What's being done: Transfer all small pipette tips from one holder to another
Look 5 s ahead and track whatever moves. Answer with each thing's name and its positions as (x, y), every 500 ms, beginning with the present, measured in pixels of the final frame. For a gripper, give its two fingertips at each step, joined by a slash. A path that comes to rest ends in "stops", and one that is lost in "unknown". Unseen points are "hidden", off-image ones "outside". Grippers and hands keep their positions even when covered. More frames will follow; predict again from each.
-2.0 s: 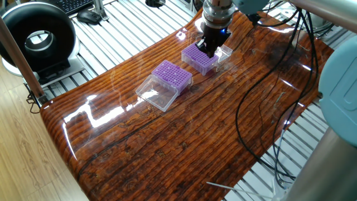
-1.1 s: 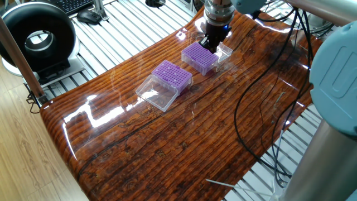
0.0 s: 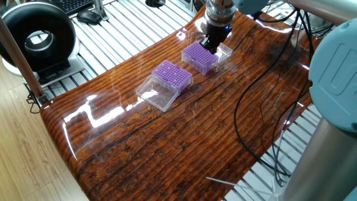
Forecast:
gripper: (211, 53)/(211, 53) (210, 54)/(210, 54) (210, 54)/(210, 54) (211, 54)/(211, 54) (212, 53)/(212, 53) (211, 50)/(211, 50) (206, 47)/(206, 47) (202, 46)/(202, 46) stops

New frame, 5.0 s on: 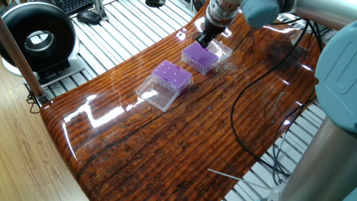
gripper: (203, 47)/(203, 47) (202, 47)/(203, 47) (202, 48)/(202, 48) (202, 49)/(202, 49) (202, 50)/(202, 49) (202, 51)/(202, 51) (202, 56)/(205, 55) (204, 60)/(207, 57) (205, 59)/(208, 57) stops

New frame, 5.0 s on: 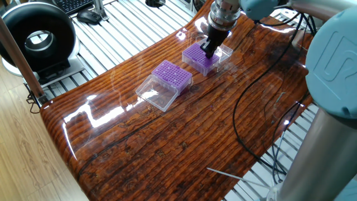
gripper: (206, 58)/(209, 56) (203, 60)/(208, 57) (196, 62)/(203, 59) (189, 64)/(196, 61) (183, 66)/(190, 64) (178, 69)/(186, 67) (174, 69)/(182, 68) (171, 69)/(178, 68) (170, 70)/(177, 68) stops

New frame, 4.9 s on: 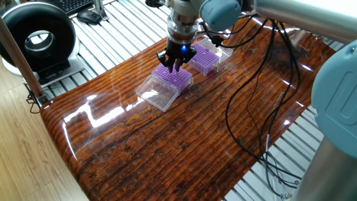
gripper: (169, 70)/(176, 69) (170, 71)/(177, 70) (170, 72)/(177, 71) (170, 73)/(177, 72) (171, 74)/(177, 73) (171, 74)/(177, 74) (173, 74)/(176, 74) (176, 73)/(176, 73) (177, 72)/(177, 72) (178, 71)/(178, 71) (178, 70)/(178, 70)

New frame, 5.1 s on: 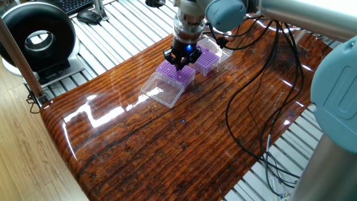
small clear pipette tip: (178, 73) (178, 73) (178, 73) (181, 68) (181, 68) (181, 67) (181, 67) (194, 60) (194, 60) (194, 60) (205, 55)
gripper: (178, 69)/(178, 69) (178, 68)/(179, 68) (179, 66)/(180, 66) (180, 64)/(181, 64) (181, 62)/(182, 62) (186, 60)/(186, 60) (194, 56)/(195, 56) (201, 53)/(202, 53) (204, 52)/(204, 52) stops

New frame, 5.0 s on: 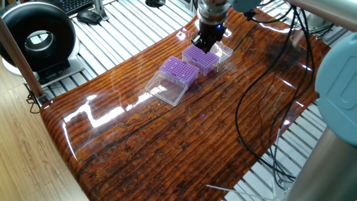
small clear pipette tip: (205, 55) (205, 55) (205, 58) (205, 58) (204, 58) (202, 60) (203, 61) (204, 61) (201, 62) (198, 62) (196, 62)
gripper: (205, 51)/(206, 51) (206, 53)/(206, 53) (204, 55)/(204, 54) (203, 56)/(203, 56) (202, 57)/(203, 57) (202, 58)/(203, 58) (203, 58)/(203, 58) (203, 59)/(203, 59) (203, 59)/(203, 58) (202, 59)/(202, 59) (198, 59)/(198, 59)

